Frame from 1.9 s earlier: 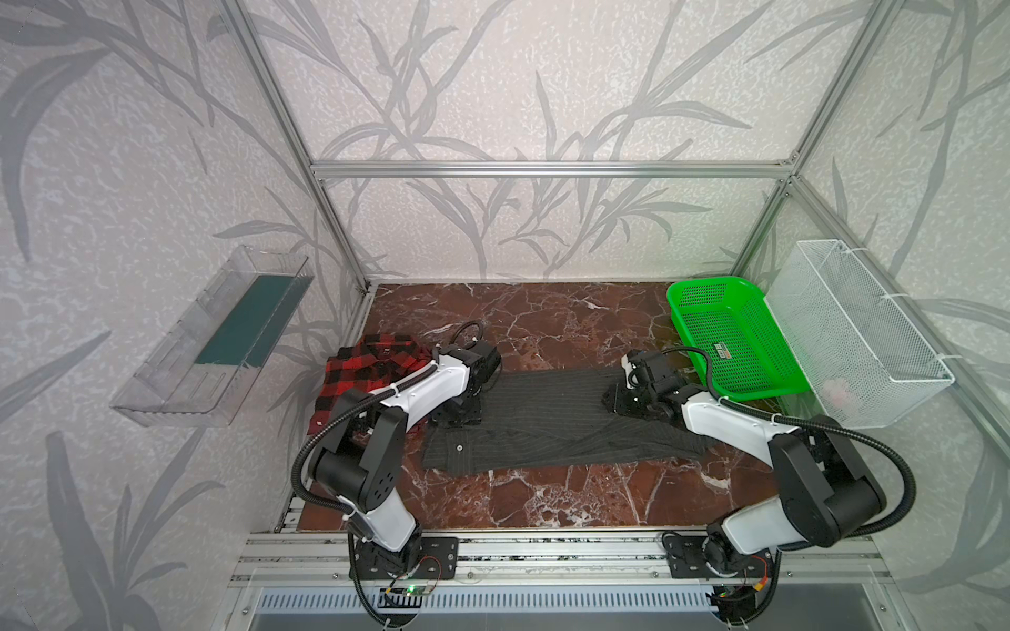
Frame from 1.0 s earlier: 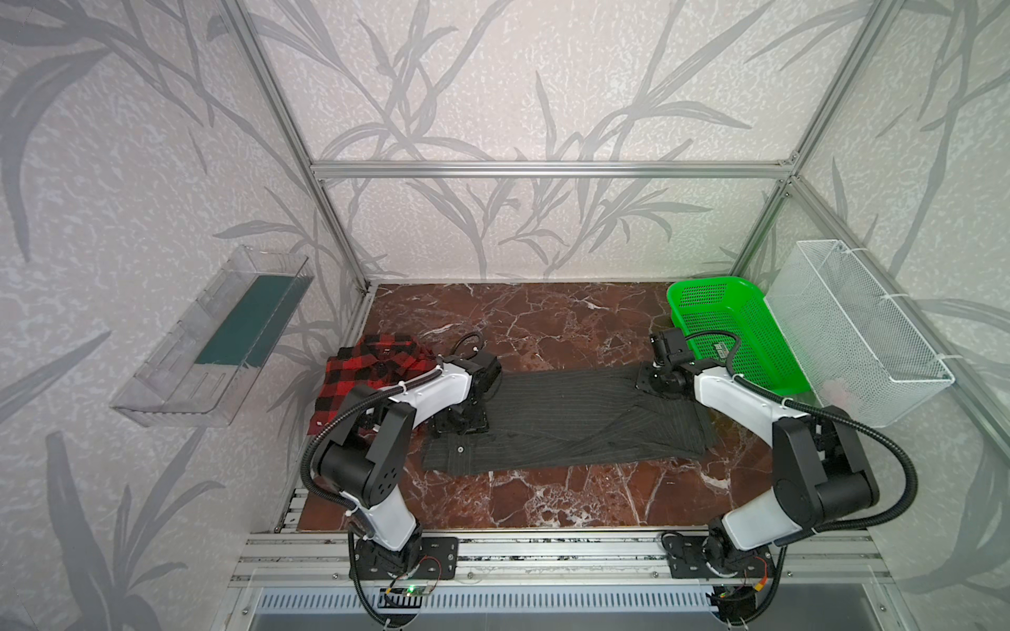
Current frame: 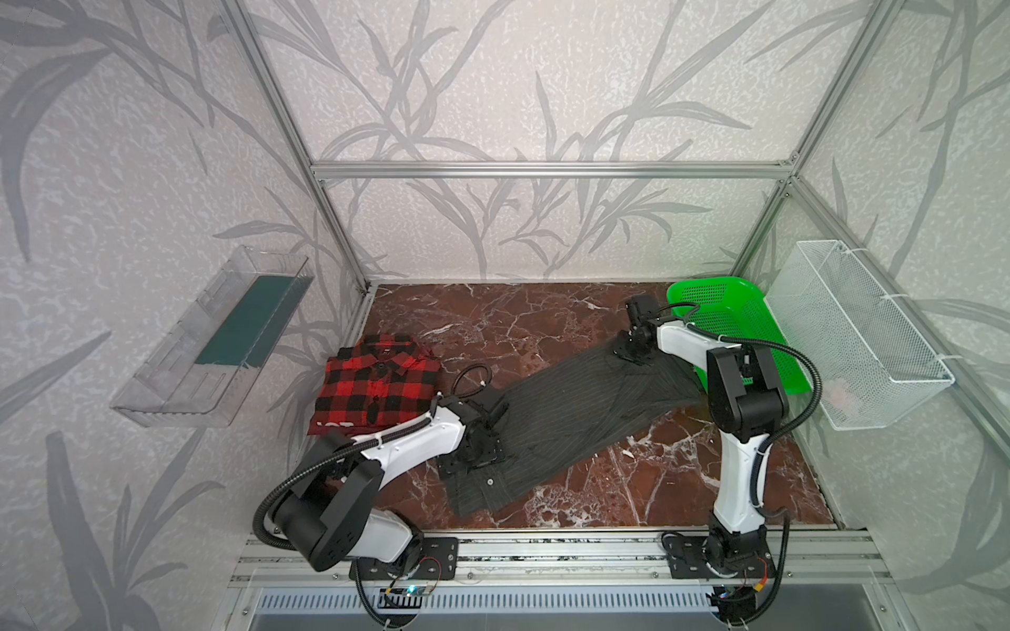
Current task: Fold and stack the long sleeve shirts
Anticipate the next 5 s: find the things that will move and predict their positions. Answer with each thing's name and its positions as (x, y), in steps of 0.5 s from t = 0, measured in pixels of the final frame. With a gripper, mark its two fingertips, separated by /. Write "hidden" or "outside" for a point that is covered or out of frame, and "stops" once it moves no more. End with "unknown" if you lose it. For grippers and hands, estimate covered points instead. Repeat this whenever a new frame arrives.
left gripper: (480, 467)/(470, 461) (502, 485)/(493, 479) (487, 477)/(478, 469) (480, 475)/(471, 468) (497, 488)/(490, 480) (510, 490)/(504, 482) (515, 487)/(510, 478) (508, 496)/(505, 481) (504, 503)/(501, 485) (515, 503)/(513, 486) (524, 502)/(522, 487)
right gripper: (620, 353)/(623, 347) (594, 345)/(597, 339) (616, 368)/(618, 359) (612, 391)/(614, 383) (588, 361)/(590, 354) (578, 348)/(579, 341) (581, 371)/(583, 362) (594, 452)/(597, 438) (587, 477)/(590, 463) (583, 484)/(585, 474) (593, 484)/(594, 470)

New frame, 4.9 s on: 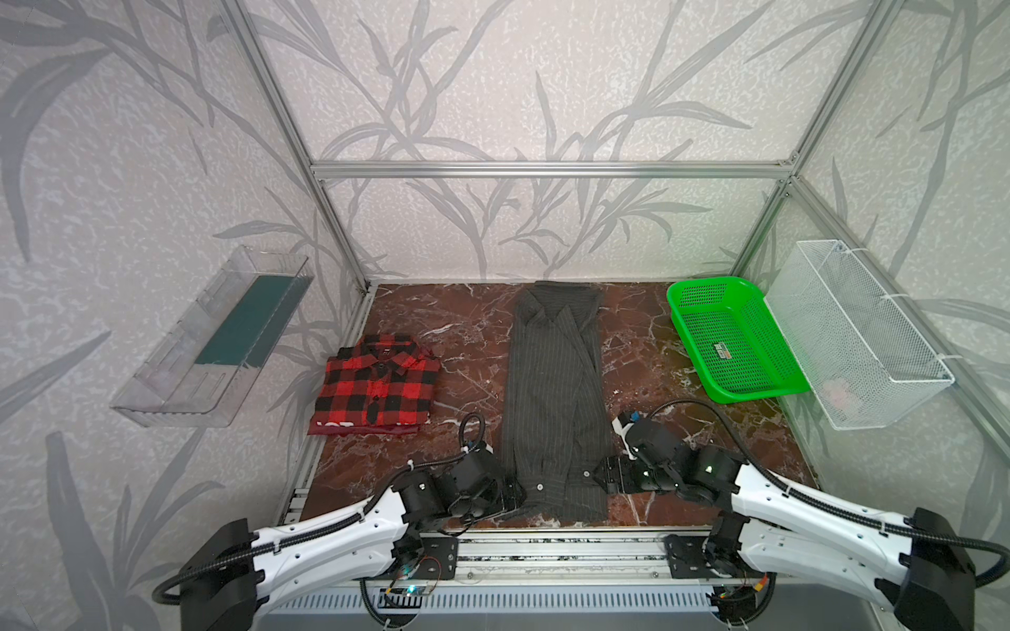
dark gray pinstriped shirt: (555, 407) (557, 407) (557, 407) (559, 407) (560, 407) (562, 396) (562, 385) (562, 376) (560, 373) stops
left gripper: (522, 503)/(521, 487) (532, 499)/(529, 483) (530, 497)/(528, 488) (524, 498)/(522, 492) (532, 492)/(530, 486) (533, 469)/(532, 462) (532, 446)/(530, 439) (530, 426)/(528, 419) (529, 416)/(527, 409) (528, 406)/(526, 399) (526, 395)/(524, 389)
right gripper: (593, 483)/(595, 469) (589, 488)/(591, 474) (591, 488)/(592, 479) (597, 489)/(598, 483) (598, 484)/(600, 478) (600, 464)/(601, 457) (604, 444)/(606, 437) (607, 426)/(608, 420) (602, 418)/(604, 411) (598, 410)/(600, 403) (599, 398)/(601, 392)

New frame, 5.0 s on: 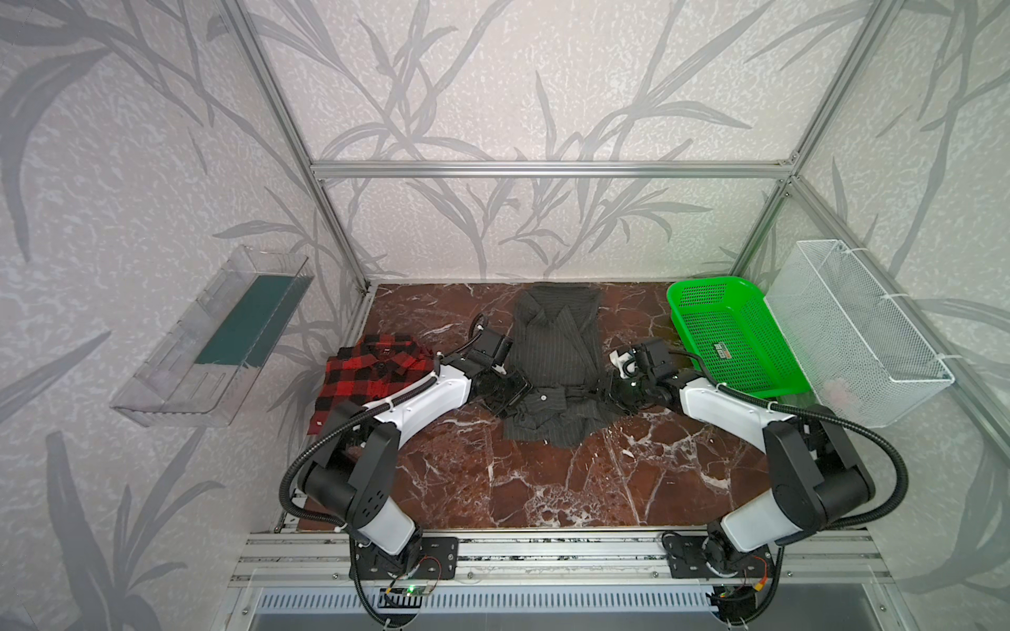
left gripper: (526, 394)/(524, 388) (514, 418)/(513, 402) (521, 439)/(518, 420) (539, 422)/(533, 409) (546, 395)/(543, 390) (554, 368)/(551, 362) (523, 373)/(518, 357) (505, 384)/(501, 369) (507, 378)/(503, 362) (514, 368)/(510, 354) (521, 360)/(518, 351)
right gripper: (600, 398)/(601, 391) (607, 409)/(608, 395) (593, 437)/(595, 423) (580, 427)/(583, 417) (581, 403)/(582, 396) (589, 381)/(591, 375) (584, 367)/(588, 355) (592, 376)/(594, 362) (580, 389)/(582, 376) (572, 394)/(573, 385) (569, 387)/(570, 381)

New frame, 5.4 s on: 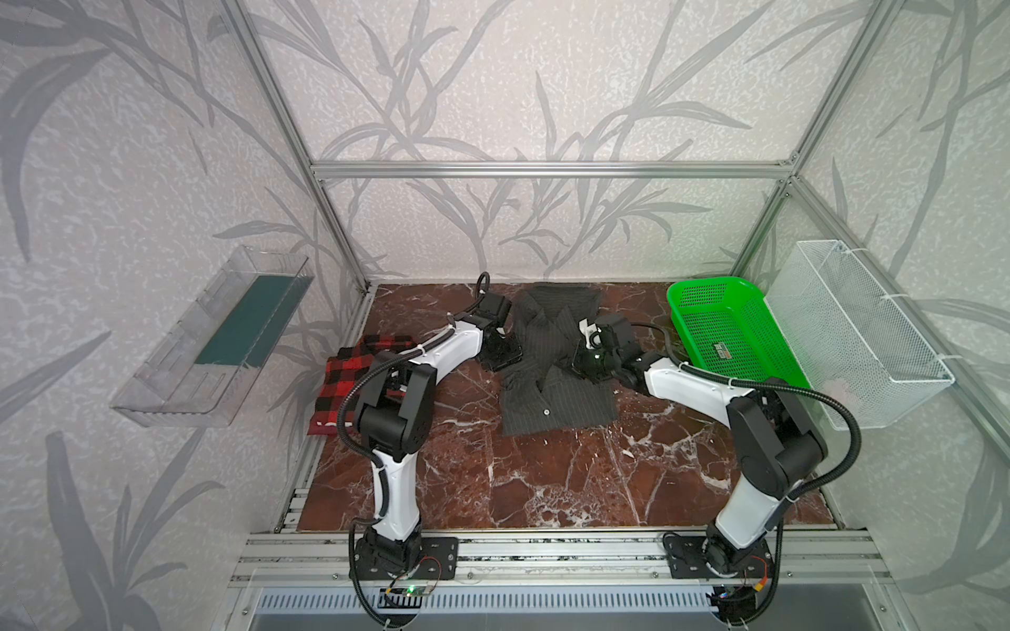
left gripper: (522, 360)/(519, 353) (519, 369)/(516, 361) (515, 378)/(512, 369) (514, 380)/(512, 371) (521, 371)/(519, 363) (531, 366)/(528, 360) (516, 369)/(513, 358) (508, 371)/(503, 357) (513, 368)/(509, 358) (522, 371)/(519, 364) (527, 374)/(526, 368)
right gripper: (562, 368)/(563, 361) (569, 368)/(570, 361) (575, 369)/(577, 361) (583, 371)/(585, 363) (595, 374)/(596, 367) (605, 375)/(606, 369) (605, 377)/(607, 369) (607, 371)/(609, 359) (605, 372)/(606, 361) (558, 375)/(560, 366) (531, 382)/(533, 374)

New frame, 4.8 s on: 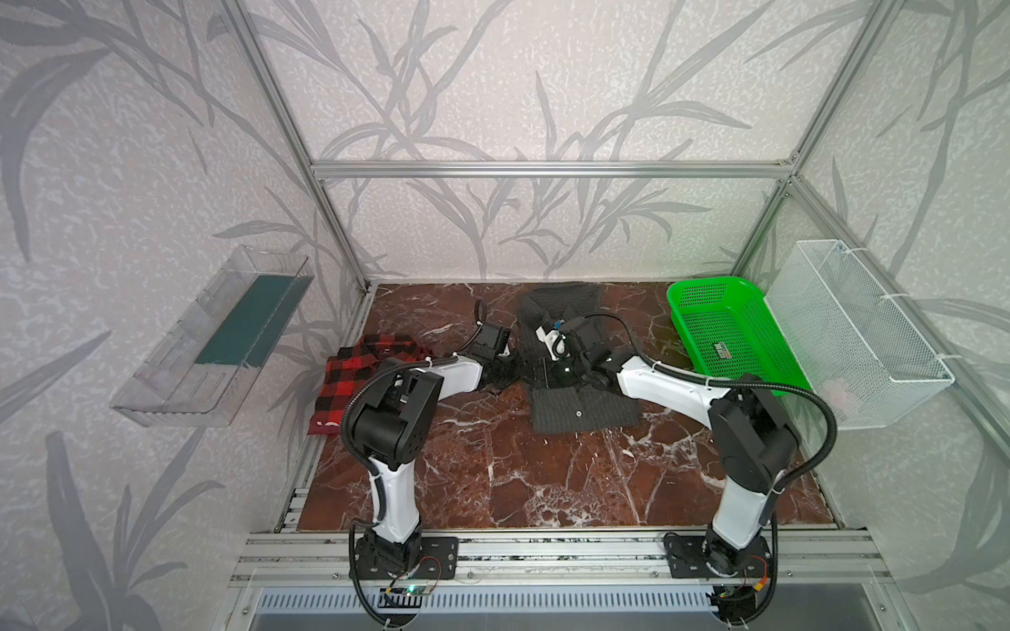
left gripper: (527, 374)/(526, 368) (527, 374)/(526, 368) (529, 374)/(527, 368) (531, 375)/(530, 369) (539, 375)/(537, 368) (546, 374)/(543, 365) (539, 357)/(534, 347) (524, 379)/(518, 364) (531, 374)/(525, 360) (542, 372)/(538, 359) (552, 374)/(548, 365)
right gripper: (529, 377)/(530, 369) (535, 390)/(537, 382) (532, 391)/(533, 383) (538, 390)/(540, 382) (550, 382)/(552, 373) (555, 381)/(556, 371) (549, 380)/(551, 372) (538, 379)/(540, 371) (544, 375)/(546, 368) (552, 378)/(553, 370) (557, 384)/(558, 377)

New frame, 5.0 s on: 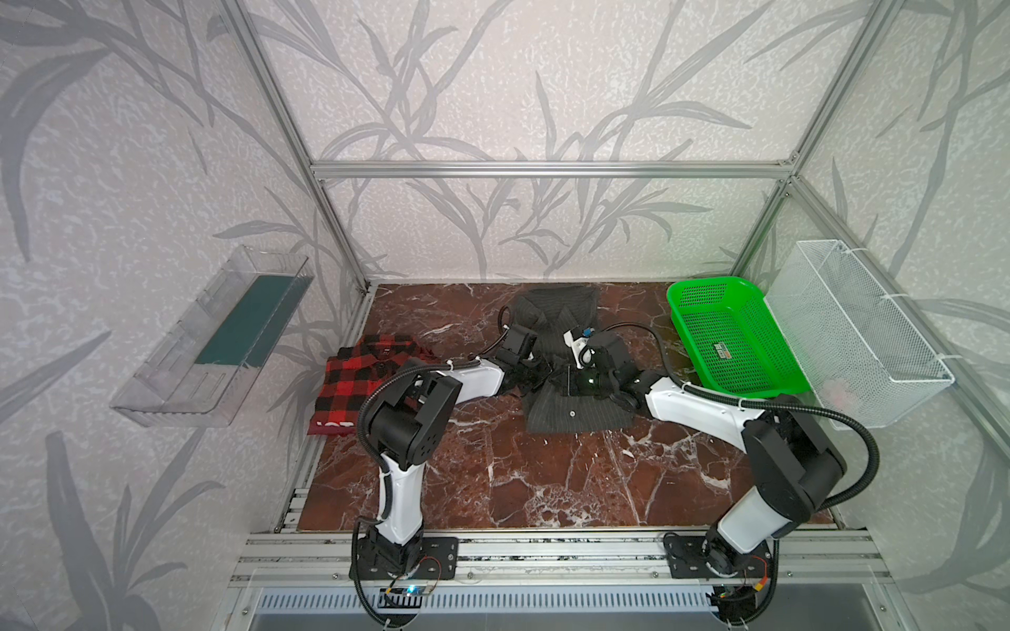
left gripper: (552, 375)/(549, 366) (543, 355)/(537, 345) (526, 364)/(518, 349) (544, 363)/(537, 350) (553, 367)/(548, 357) (547, 370)/(543, 363) (532, 355)/(527, 344) (510, 357)/(502, 341) (503, 378)/(496, 362) (509, 394)/(503, 378) (515, 413)/(508, 398)
right gripper: (557, 385)/(559, 377) (552, 379)/(554, 371) (552, 379)/(554, 371) (554, 379)/(556, 371) (556, 380)/(558, 372) (557, 382)/(558, 374) (551, 379)/(553, 371) (534, 377)/(536, 368) (523, 375)/(525, 364) (547, 380)/(550, 367) (579, 411)/(582, 399)

